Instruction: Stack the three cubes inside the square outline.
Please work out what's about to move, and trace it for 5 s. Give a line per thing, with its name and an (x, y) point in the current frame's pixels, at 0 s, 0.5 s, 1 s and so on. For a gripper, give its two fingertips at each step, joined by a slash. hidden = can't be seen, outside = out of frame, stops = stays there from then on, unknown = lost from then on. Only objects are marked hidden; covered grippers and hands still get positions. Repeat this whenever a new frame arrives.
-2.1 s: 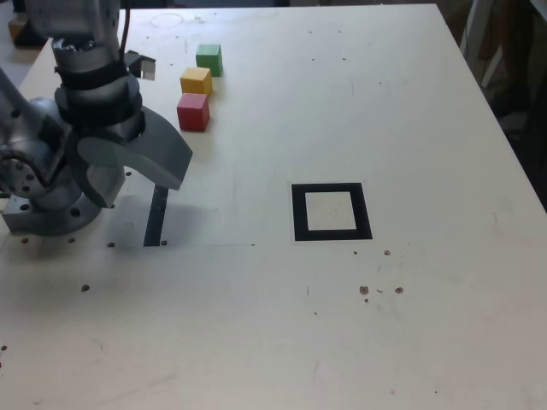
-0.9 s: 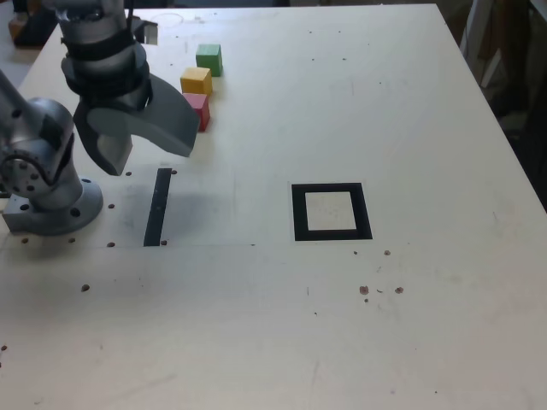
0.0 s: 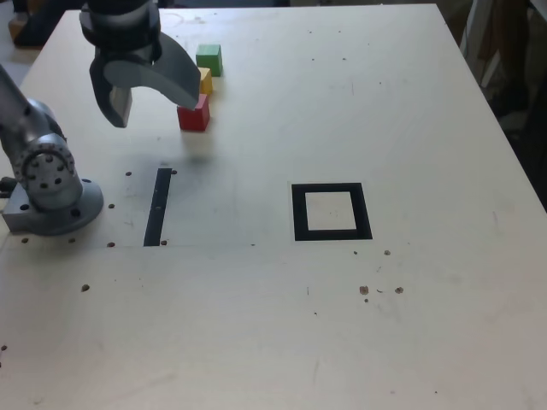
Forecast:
red cube: (193, 112) (193, 112) (193, 112) (191, 112) (187, 113) (193, 116) (255, 127) (285, 156) (313, 177) (320, 188) (323, 195)
gripper: (200, 121)/(129, 116) (208, 108)/(141, 100) (217, 114)/(157, 106) (218, 124)/(173, 118) (199, 120)/(174, 117) (211, 122)/(186, 119) (274, 135)/(246, 131) (303, 163)/(273, 160) (329, 184)/(300, 180) (335, 195)/(306, 190) (377, 207)/(307, 194)

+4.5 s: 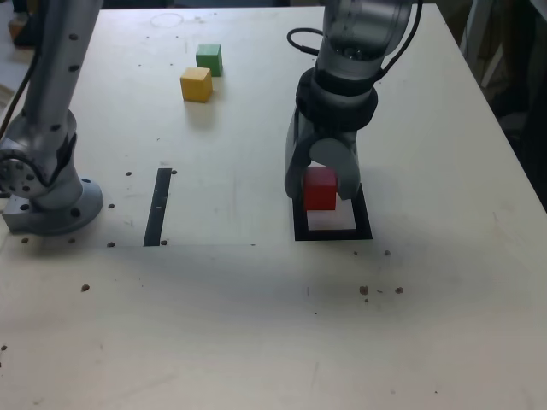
red cube: (320, 188) (323, 195) (326, 201) stops
yellow cube: (197, 85) (197, 85) (197, 85) (197, 85) (197, 85) (197, 85) (197, 85) (195, 85) (193, 86) (206, 88) (236, 89)
gripper: (335, 195)/(306, 190) (377, 207)/(307, 194) (368, 197)/(298, 183) (283, 140)/(216, 121) (226, 101)/(164, 73) (214, 92)/(156, 66) (215, 105)/(166, 82) (199, 98)/(177, 88) (200, 99)/(181, 90) (214, 104)/(194, 96) (251, 101)/(229, 93)

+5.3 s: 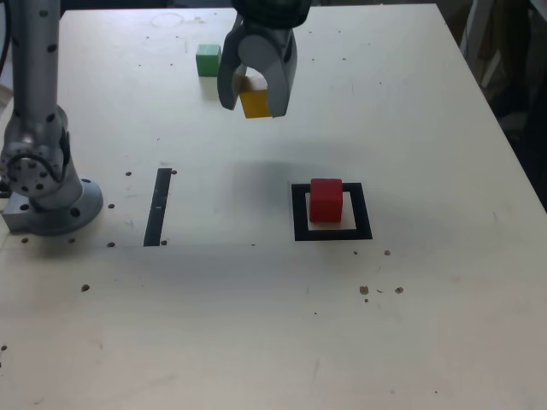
yellow cube: (256, 97) (286, 128) (310, 155) (320, 166) (325, 171) (330, 174) (333, 177) stops
gripper: (269, 114)/(245, 106) (295, 142)/(269, 133) (322, 174)/(296, 164) (328, 185)/(303, 175) (334, 188)/(308, 177) (377, 209)/(307, 178) (365, 167)/(292, 138) (283, 88)/(215, 59) (238, 52)/(173, 23) (219, 44)/(158, 20) (228, 58)/(174, 37)

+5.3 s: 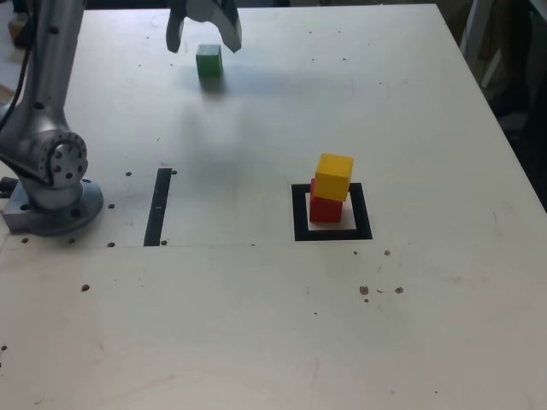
green cube: (209, 61) (209, 61) (206, 61) (211, 59) (231, 55) (250, 51) (269, 69) (287, 100) (311, 126) (328, 140) (330, 147)
gripper: (232, 64)/(181, 45) (232, 65)/(190, 48) (218, 68)/(192, 58) (210, 68)/(194, 62) (228, 58)/(211, 51) (258, 57)/(239, 48) (284, 75)/(263, 66) (296, 108)/(274, 97) (336, 140)/(313, 128) (344, 153)/(321, 141) (377, 175)/(317, 141)

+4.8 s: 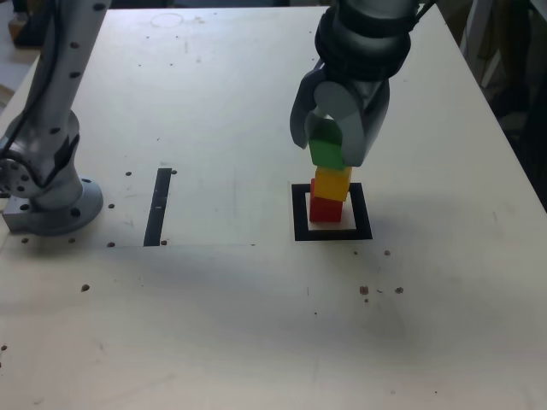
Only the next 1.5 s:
gripper: (348, 158)/(322, 143) (386, 177)/(315, 137) (363, 144)/(288, 109) (259, 124)/(182, 94)

